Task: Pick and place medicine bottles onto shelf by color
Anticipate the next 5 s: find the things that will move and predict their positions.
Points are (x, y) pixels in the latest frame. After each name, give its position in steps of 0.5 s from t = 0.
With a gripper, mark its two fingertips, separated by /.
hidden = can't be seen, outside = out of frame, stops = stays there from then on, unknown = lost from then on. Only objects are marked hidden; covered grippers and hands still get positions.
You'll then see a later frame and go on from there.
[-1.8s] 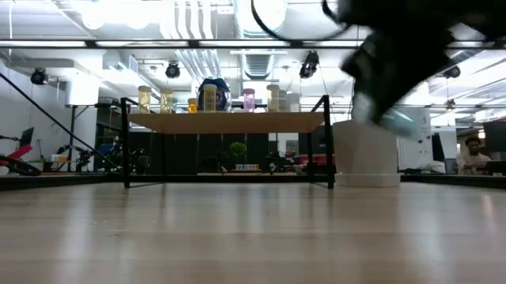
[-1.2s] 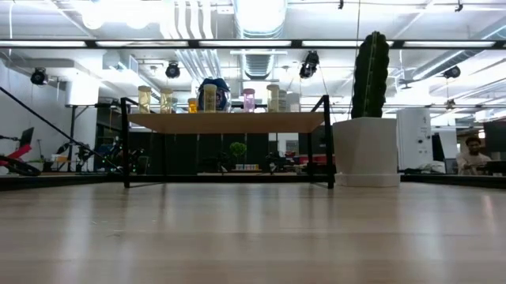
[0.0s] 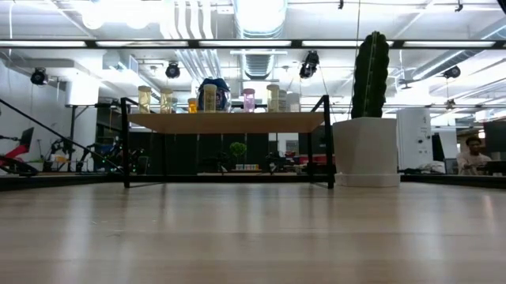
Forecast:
light blue pill bottle with white cap: hidden hidden hidden hidden hidden hidden hidden (230, 70) (230, 87) (234, 96) (239, 88)
robot's right gripper: outside outside outside outside outside outside outside (226, 25)/(230, 30) (225, 90)/(230, 92) (235, 87)/(238, 91) (239, 83)/(241, 86)

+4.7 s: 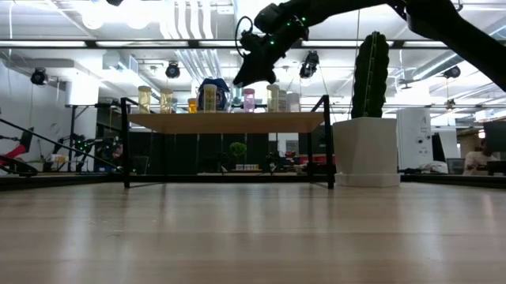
light blue pill bottle with white cap: (236, 95) (240, 83) (241, 88) (240, 97) (236, 99) (236, 106) stops
robot's right gripper: (233, 85)/(235, 88) (241, 70)/(243, 74) (245, 79)/(248, 81) (240, 95)/(244, 97) (234, 95)/(239, 96) (232, 102)/(236, 104) (232, 105)/(239, 107) (234, 66)/(242, 71) outside outside outside

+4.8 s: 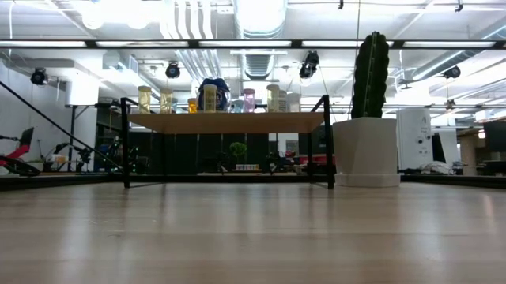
large orange pill bottle: hidden hidden hidden hidden (424, 47) (333, 52) (315, 78) (304, 95) stops
robot's right gripper: outside outside outside outside (435, 10)/(444, 32) (335, 31)/(338, 43) (301, 70)/(304, 77) (302, 84)/(305, 90) (295, 69)/(301, 77) outside outside

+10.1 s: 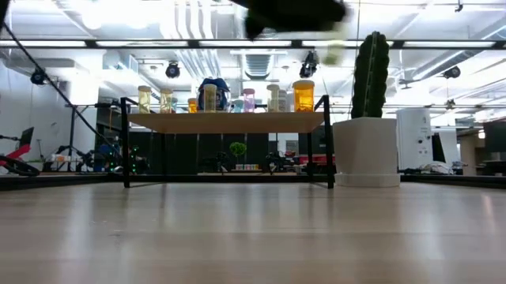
yellow pill bottle: (336, 40) (195, 35) (183, 70) (186, 82) (189, 95) (190, 99) stops
robot's left gripper: (339, 22)/(345, 15) (200, 23)/(205, 21) (180, 61)/(186, 59) (190, 91)/(196, 90) (187, 94)/(197, 92) (180, 72)/(190, 69) (182, 20)/(191, 11) outside outside outside outside

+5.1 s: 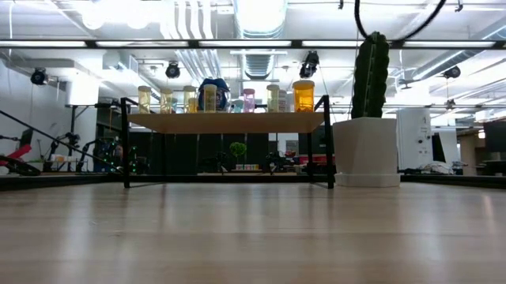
pale teal pill bottle: hidden hidden hidden hidden hidden (275, 12) (279, 36) (281, 54) (240, 54) (231, 101) (188, 68)
robot's left gripper: outside outside outside outside outside outside outside outside outside (160, 25)/(156, 11) (170, 69)/(168, 56)
robot's right gripper: outside outside outside outside outside outside (291, 16)/(297, 25) (287, 42)/(293, 47) (249, 40)/(255, 47) (249, 70)/(254, 77) (208, 38)/(213, 49)

